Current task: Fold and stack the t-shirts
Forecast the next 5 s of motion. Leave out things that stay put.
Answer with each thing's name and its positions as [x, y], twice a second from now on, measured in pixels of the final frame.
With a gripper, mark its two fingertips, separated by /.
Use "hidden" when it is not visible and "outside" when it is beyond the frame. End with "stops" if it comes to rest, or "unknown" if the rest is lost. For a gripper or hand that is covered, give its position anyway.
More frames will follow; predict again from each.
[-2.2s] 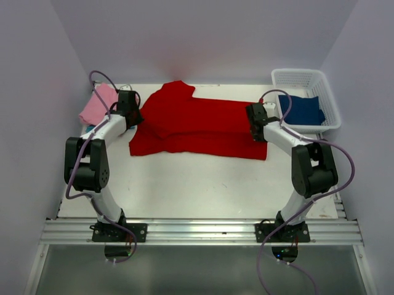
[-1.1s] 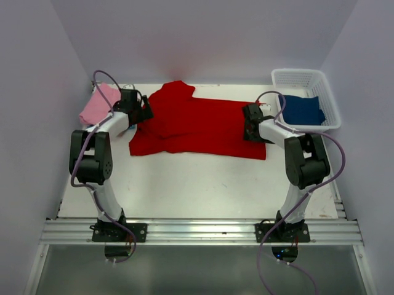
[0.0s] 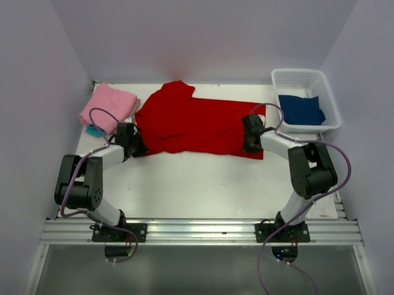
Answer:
red t-shirt: [195, 124] [196, 131] [196, 142] stops
left gripper: [146, 153]/[149, 151] [144, 164]/[147, 161] [142, 178]/[145, 176] [147, 177]/[151, 174] [152, 161]/[161, 155] [157, 151]/[165, 146] [157, 156]/[163, 151] [160, 158]/[164, 155] [164, 154]/[166, 151] [167, 140]/[172, 136] [166, 126]/[178, 120]
right gripper: [245, 151]/[249, 152] [249, 160]/[253, 161] [255, 172]/[260, 174] [257, 169]/[263, 171] [256, 159]/[263, 162] [258, 161]/[265, 164] [258, 161]/[265, 164] [259, 161]/[266, 164] [259, 162]/[267, 165] [257, 162]/[265, 165] [249, 158]/[260, 161]

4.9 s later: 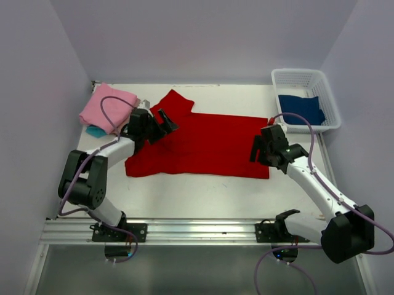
left gripper: [166, 135]/[178, 127] [165, 116]/[176, 111] [164, 102]/[174, 99] [167, 97]/[176, 94] [169, 98]/[175, 96] [169, 97]/[173, 95] [168, 96]/[178, 92] [170, 98]/[173, 96] [168, 101]/[171, 99] [164, 95]/[167, 94] [162, 101]/[165, 100]
right gripper: [251, 161]/[262, 164] [245, 151]/[255, 154] [239, 142]/[250, 143] [236, 136]/[246, 137] [239, 136]/[249, 138] [243, 137]/[251, 139] [243, 137]/[251, 139] [244, 137]/[252, 139] [244, 137]/[252, 139] [246, 126]/[258, 130] [251, 118]/[267, 124]

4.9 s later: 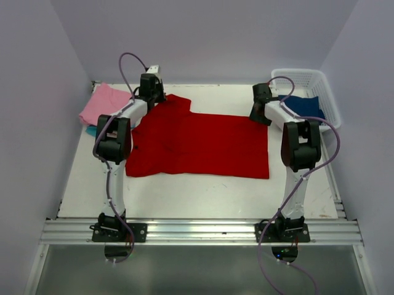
red t-shirt: [195, 142] [195, 142] [195, 142] [195, 141] [195, 144] [194, 147] [194, 151] stops
left gripper: [163, 101]/[166, 100] [160, 101]/[163, 100] [157, 98]/[160, 97] [153, 95]/[157, 94] [150, 100]/[154, 98] [148, 111]/[151, 109] [145, 122]/[148, 120] [144, 128]/[147, 126] [141, 135]/[146, 131] [138, 140]/[145, 135] [144, 139]/[151, 134]
right gripper: [251, 118]/[267, 125] [252, 115]/[268, 122] [258, 118]/[269, 122] [263, 120]/[269, 123] [266, 126]/[270, 127] [266, 133]/[270, 135] [267, 140]/[270, 142] [267, 144]/[271, 146] [265, 145]/[273, 149] [261, 144]/[277, 152] [260, 143]/[273, 149]

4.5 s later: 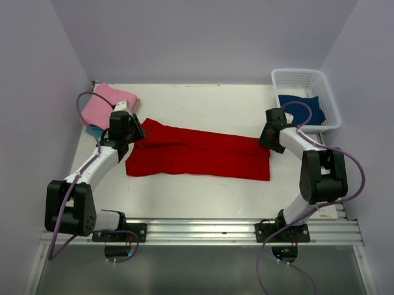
red t-shirt: [195, 153] [195, 153] [195, 153] [195, 153] [195, 148] [195, 151] [195, 151] [195, 151] [195, 151] [198, 147] [208, 145]
left gripper: [137, 141]/[145, 136] [145, 139]/[151, 134] [152, 137]/[157, 132] [157, 144]/[160, 141] [160, 138]/[163, 136] [159, 140]/[162, 138] [158, 140]/[161, 137] [156, 142]/[159, 139] [155, 145]/[158, 142] [161, 141]/[164, 138] [173, 123]/[176, 121]
right gripper: [260, 144]/[277, 152] [260, 143]/[272, 148] [260, 142]/[268, 145] [260, 147]/[265, 149] [260, 149]/[265, 151] [260, 155]/[265, 157] [255, 159]/[261, 161] [259, 155]/[266, 157] [258, 151]/[263, 153] [257, 152]/[262, 154] [255, 171]/[259, 173]

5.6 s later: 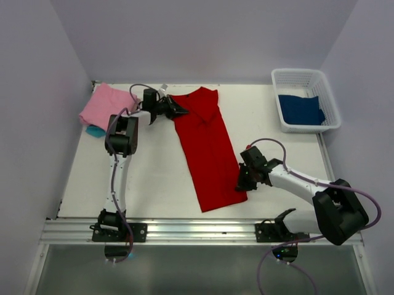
red t-shirt: [208, 147] [207, 149] [206, 149] [206, 149] [206, 149] [206, 149] [206, 151] [206, 151] [206, 151] [206, 151] [201, 153]
left gripper: [187, 113]/[189, 111] [190, 109]/[193, 107] [191, 103]/[197, 93] [195, 91]/[209, 85] [204, 104]/[215, 97] [213, 118]/[221, 109] [219, 128]/[230, 114] [219, 126]/[231, 111] [219, 128]/[231, 114] [217, 128]/[223, 122] [208, 130]/[212, 127]
right gripper: [236, 189]/[239, 191] [229, 195]/[233, 197] [226, 182]/[238, 184] [228, 170]/[240, 173] [231, 171]/[241, 174] [233, 172]/[242, 175] [235, 173]/[243, 176] stops

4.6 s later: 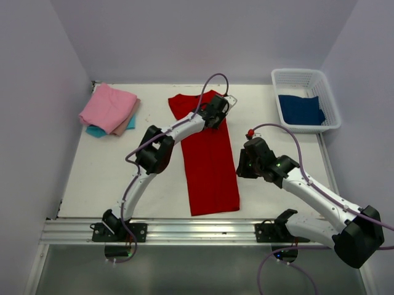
red t-shirt: [206, 151] [201, 154] [199, 154] [199, 154] [200, 154] [200, 154] [200, 156] [201, 158] stops
left gripper: [217, 128]/[222, 123] [206, 130]/[210, 127] [200, 126]/[205, 125] [194, 124]/[203, 123] [188, 117]/[199, 115] [183, 109]/[192, 107] [179, 112]/[188, 110] [175, 114]/[184, 113] stops
right gripper: [237, 174]/[244, 177] [236, 175]/[243, 178] [235, 175]/[242, 177] [229, 169]/[238, 171] [222, 156]/[231, 157] [217, 144]/[224, 145] [209, 134]/[215, 136] [202, 125]/[205, 127] [202, 122]/[206, 124] [201, 120]/[207, 122] [203, 123]/[207, 125]

